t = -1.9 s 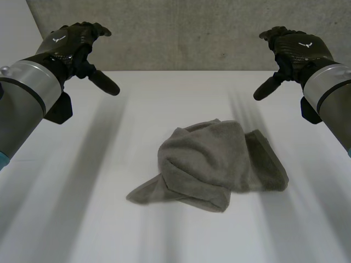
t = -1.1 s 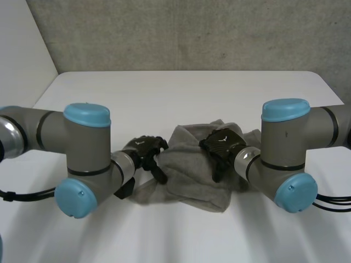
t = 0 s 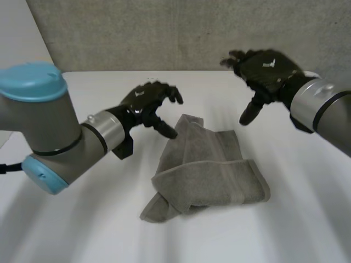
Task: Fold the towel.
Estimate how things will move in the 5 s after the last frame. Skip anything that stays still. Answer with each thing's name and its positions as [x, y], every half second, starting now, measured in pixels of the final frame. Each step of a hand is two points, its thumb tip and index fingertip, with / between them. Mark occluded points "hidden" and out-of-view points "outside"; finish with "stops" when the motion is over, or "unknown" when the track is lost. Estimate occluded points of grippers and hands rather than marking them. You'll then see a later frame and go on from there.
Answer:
gray towel: [203, 170] [206, 169] [209, 169] [211, 169] [186, 125] [160, 81] [143, 55] [161, 99] [177, 134] [182, 134] [187, 134]
left hand: [174, 136]/[181, 102] [175, 147]/[182, 113] [175, 159]/[184, 123] [175, 170]/[185, 133] outside outside outside outside [143, 171]/[150, 161] [129, 152]/[136, 142] [114, 132]/[121, 123]
right hand: [242, 122]/[222, 63] [235, 133]/[217, 89] [228, 144]/[212, 114] [220, 155]/[207, 140] outside outside outside outside [252, 116]/[243, 105] [262, 128]/[251, 117] [272, 139]/[259, 128]

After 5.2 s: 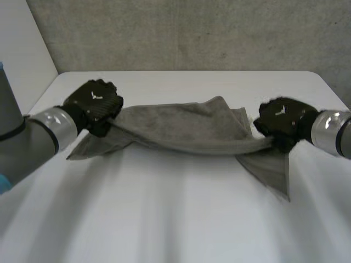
gray towel: [189, 134] [194, 94] [192, 119] [192, 133] [188, 142] [188, 134] [191, 135] stops
left hand: [109, 124]/[116, 116] [98, 83]/[106, 71] [105, 136]/[112, 124] [82, 125]/[87, 113] [87, 108]/[93, 95] [98, 113]/[104, 99] [97, 117]/[105, 95] [94, 122]/[102, 85] [98, 135]/[104, 94] [101, 145]/[106, 104] [103, 154]/[108, 113]
right hand: [276, 144]/[262, 133] [275, 77]/[267, 61] [267, 128]/[258, 113] [270, 170]/[258, 157] [265, 147]/[256, 135] [254, 126]/[244, 112] [255, 117]/[243, 89] [264, 120]/[250, 73] [269, 137]/[257, 96] [277, 131]/[268, 99] [283, 128]/[279, 104]

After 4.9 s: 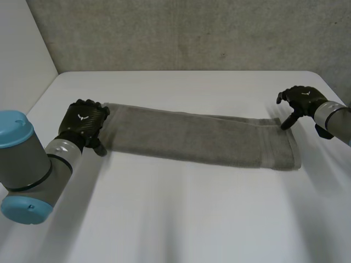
gray towel: [192, 137] [192, 137] [192, 137] [192, 135] [192, 131] [190, 133] [190, 133] [190, 133] [200, 135] [223, 139] [198, 140]
left hand: [103, 153]/[108, 112] [104, 155]/[108, 113] [104, 156]/[108, 115] [104, 156]/[108, 115] [105, 157]/[109, 115] [106, 158]/[110, 116] [109, 154]/[111, 113] [112, 152]/[111, 109] [112, 151]/[110, 108] [110, 149]/[107, 107] [103, 145]/[99, 103]
right hand: [283, 127]/[278, 102] [284, 132]/[281, 113] [284, 136]/[284, 125] [281, 125]/[278, 115] [288, 113]/[283, 95] [289, 126]/[282, 85] [290, 158]/[279, 123] [293, 159]/[284, 141] [307, 154]/[301, 141] [325, 115]/[318, 100] [205, 129]/[188, 108]

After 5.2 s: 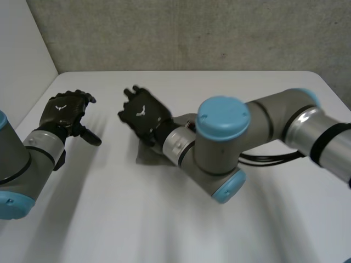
gray towel: [184, 140] [174, 141] [175, 141] [176, 141] [187, 143] [197, 146] [197, 147] [197, 147] [198, 145] [198, 140] [198, 139]
left hand: [99, 143]/[95, 101] [103, 146]/[100, 104] [126, 162]/[126, 121] [131, 171]/[132, 131] [132, 172]/[132, 131] [148, 170]/[151, 126] [160, 185]/[167, 142] [159, 190]/[168, 155] [157, 172]/[166, 149] [160, 128]/[169, 104] [162, 104]/[176, 78]
right hand: [144, 141]/[122, 117] [199, 157]/[171, 116] [218, 174]/[206, 142] [216, 166]/[207, 148] [237, 156]/[231, 141] [254, 168]/[247, 140] [252, 175]/[244, 140] [251, 173]/[244, 139] [252, 168]/[245, 140] [254, 158]/[248, 139] [254, 155]/[247, 135]

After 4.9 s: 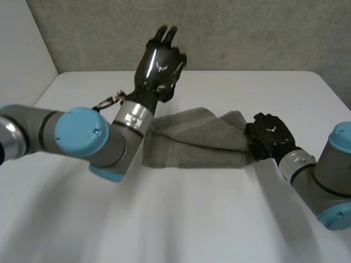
gray towel: [198, 139] [198, 139] [199, 143] [200, 146] [200, 146] [200, 146] [200, 146] [200, 146] [198, 152] stops
left hand: [167, 97]/[180, 71] [144, 131]/[156, 107] [140, 154]/[152, 124] [139, 172]/[151, 140] [141, 172]/[151, 145] [141, 167]/[150, 146] [144, 167]/[151, 150] [144, 168]/[152, 153] [131, 190]/[141, 171] [139, 171]/[149, 142] [160, 152]/[170, 125]
right hand: [254, 155]/[248, 135] [253, 157]/[246, 136] [253, 170]/[243, 142] [253, 180]/[242, 146] [252, 181]/[241, 147] [251, 182]/[241, 147] [251, 182]/[240, 147] [251, 182]/[240, 147] [253, 203]/[236, 166] [258, 190]/[236, 145] [238, 155]/[227, 110]

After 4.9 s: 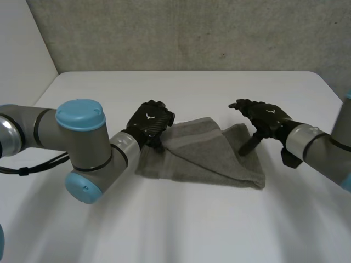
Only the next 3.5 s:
gray towel: [200, 154] [200, 154] [200, 154] [200, 154] [198, 155] [197, 160] stops
left hand: [161, 150]/[171, 123] [153, 162]/[164, 134] [151, 162]/[160, 134] [148, 162]/[156, 134] [143, 159]/[151, 130] [140, 161]/[148, 132] [141, 171]/[149, 147] [144, 183]/[151, 165]
right hand: [241, 153]/[230, 106] [225, 162]/[217, 123] [233, 135]/[226, 92] [225, 144]/[215, 104] [195, 163]/[174, 117] [198, 168]/[177, 117] [213, 175]/[193, 123] [232, 183]/[212, 131]

